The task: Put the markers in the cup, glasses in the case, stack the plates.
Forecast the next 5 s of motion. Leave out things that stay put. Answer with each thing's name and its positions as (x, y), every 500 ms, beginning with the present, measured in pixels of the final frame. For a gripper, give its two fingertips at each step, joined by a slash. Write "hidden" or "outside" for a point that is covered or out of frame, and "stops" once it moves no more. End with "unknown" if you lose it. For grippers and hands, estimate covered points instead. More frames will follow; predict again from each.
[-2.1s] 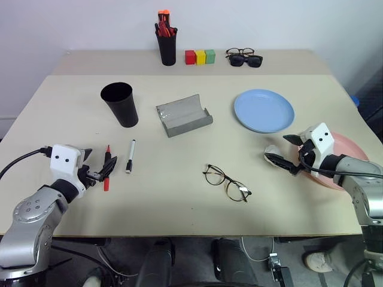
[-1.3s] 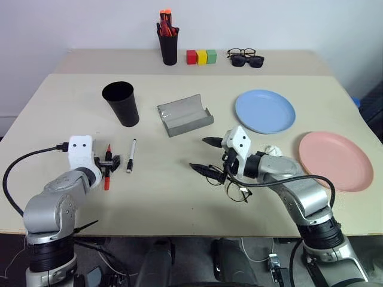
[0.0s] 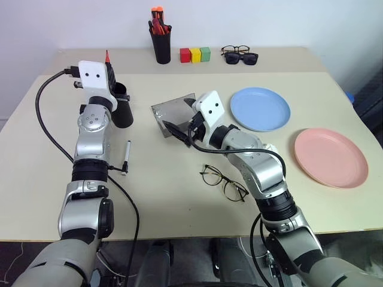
red and black marker: (109, 79) hidden (111, 103) (111, 103) hidden hidden hidden (111, 103) stops
white and black marker: (130, 157) (130, 157) (132, 142) (135, 123) (141, 71) (101, 61) hidden hidden hidden hidden hidden
gray glasses case: (183, 116) (183, 116) (183, 116) (183, 116) (183, 116) (183, 116) (183, 116) (181, 116) (180, 128) (180, 139) (180, 139)
left gripper: (106, 63)/(111, 63) (78, 45)/(103, 43) (95, 65)/(114, 67) (119, 95)/(129, 97) (137, 73)/(144, 74) (99, 61)/(107, 60) (119, 74)/(140, 78) (167, 113)/(179, 122) (173, 138)/(177, 152) (171, 141)/(173, 164) (150, 146)/(159, 167)
right gripper: (183, 99)/(162, 121) (183, 103)/(162, 124) (184, 105)/(164, 128) (184, 108)/(166, 133) (182, 104)/(163, 128) (181, 95)/(159, 116) (190, 99)/(170, 121) (217, 110)/(199, 134) (231, 133)/(215, 157) (233, 160)/(221, 182) (213, 147)/(207, 161)

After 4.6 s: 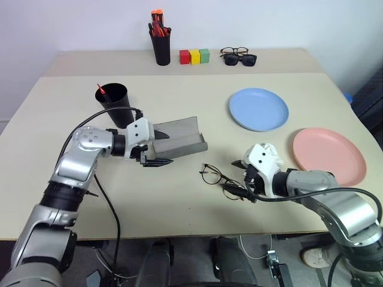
gray glasses case: (180, 139) (180, 139) (180, 139) (180, 139) (180, 139) (178, 139) (177, 143) (181, 148) (182, 149) (182, 154) (186, 160)
round tortoiseshell glasses: (225, 182) (227, 182) (229, 181) (229, 180) (222, 165) (197, 145) (177, 148) (181, 153) (183, 154) (183, 157) hidden
left gripper: (170, 137)/(174, 161) (145, 149)/(156, 168) (132, 161)/(147, 179) (156, 170)/(168, 193) (156, 169)/(168, 192) (142, 167)/(156, 187) (135, 162)/(151, 181) (146, 138)/(159, 151) (165, 119)/(172, 123) (167, 137)/(173, 142) (172, 141)/(177, 147)
right gripper: (231, 163)/(220, 184) (209, 143)/(204, 155) (200, 135)/(198, 143) (226, 162)/(221, 178) (222, 159)/(220, 167) (198, 141)/(196, 147) (176, 139)/(177, 149) (183, 136)/(186, 153) (199, 139)/(196, 157) (206, 143)/(201, 160) (223, 130)/(217, 143)

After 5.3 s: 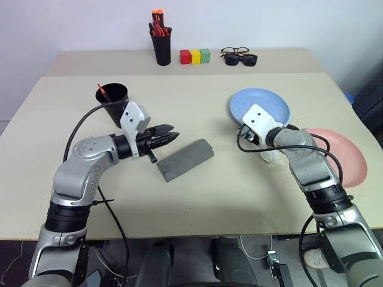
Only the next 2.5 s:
blue plate: (260, 110) (275, 106) (309, 120) (335, 161) (337, 158) (337, 158)
left gripper: (174, 127)/(180, 133) (177, 139)/(181, 147) (186, 150)/(189, 159) (195, 156)/(197, 164) (185, 154)/(188, 163) (177, 148)/(181, 155)
right gripper: (247, 115)/(243, 123) (262, 119)/(260, 123) (288, 130)/(283, 135) (297, 152)/(290, 160) (289, 149)/(281, 158) (329, 140)/(318, 152)

